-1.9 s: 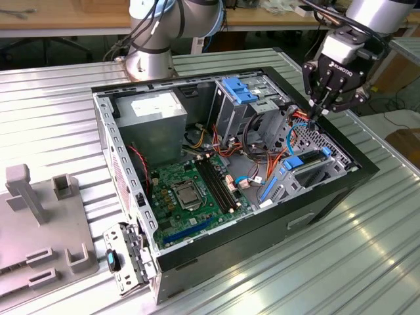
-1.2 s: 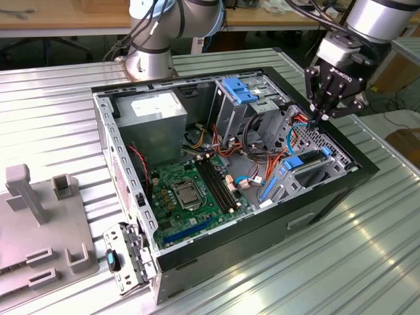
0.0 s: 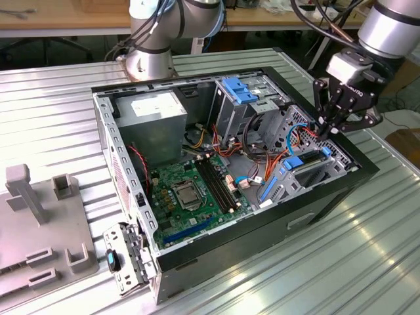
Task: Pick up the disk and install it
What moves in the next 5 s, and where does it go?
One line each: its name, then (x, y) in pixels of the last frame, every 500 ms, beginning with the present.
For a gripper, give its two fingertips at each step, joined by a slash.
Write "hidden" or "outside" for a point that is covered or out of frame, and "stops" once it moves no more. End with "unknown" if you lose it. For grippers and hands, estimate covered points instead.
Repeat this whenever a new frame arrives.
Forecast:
black SATA power connector with coloured wires: (319, 138) (318, 139) (317, 140) (316, 142) (315, 143) (315, 145) (315, 147) stops
gripper: (324, 132)/(326, 134) (323, 133)/(326, 135) (323, 134)/(325, 136) (321, 136)/(323, 138) (320, 137)/(323, 140) (320, 139)/(322, 141) (319, 141)/(322, 143) stops

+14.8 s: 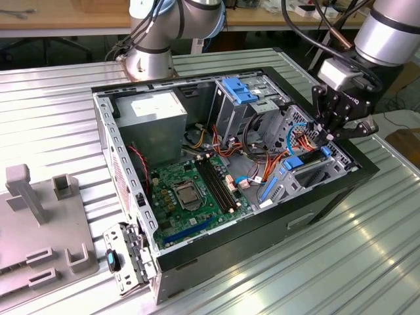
gripper: (323, 140)/(323, 140) (323, 140)/(323, 140) (323, 140)/(324, 140) (323, 139)/(323, 139) (323, 136)/(323, 136) (327, 132)/(327, 132) (328, 133)/(329, 133) (326, 130)/(331, 135) (327, 126)/(332, 131) (323, 121)/(329, 125) (316, 113)/(322, 118)

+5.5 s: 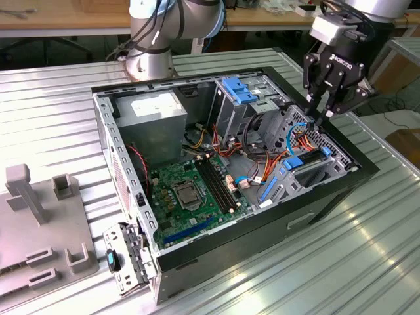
blue SATA data cable plug: (310, 126) (310, 126) (310, 126) (310, 126) (312, 128) (315, 132) (318, 136) (319, 138) (319, 139) (317, 140) (314, 141)
gripper: (312, 113)/(323, 121) (308, 113)/(319, 121) (308, 115)/(319, 123) (308, 117)/(319, 125) (310, 119)/(316, 123) (314, 123)/(319, 127) (322, 130)/(328, 133) (325, 132)/(327, 133) (325, 132)/(327, 134) (322, 134)/(325, 135) (319, 133)/(321, 135)

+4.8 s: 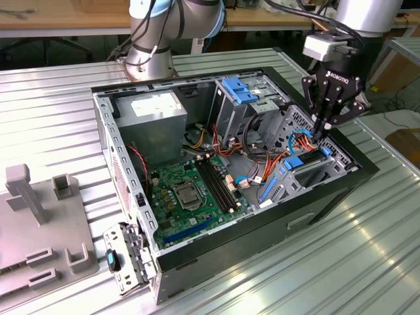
blue SATA data cable plug: (315, 140) (314, 142) (313, 145) (313, 147) stops
gripper: (320, 133)/(322, 134) (318, 134)/(320, 136) (320, 140)/(322, 142) stops

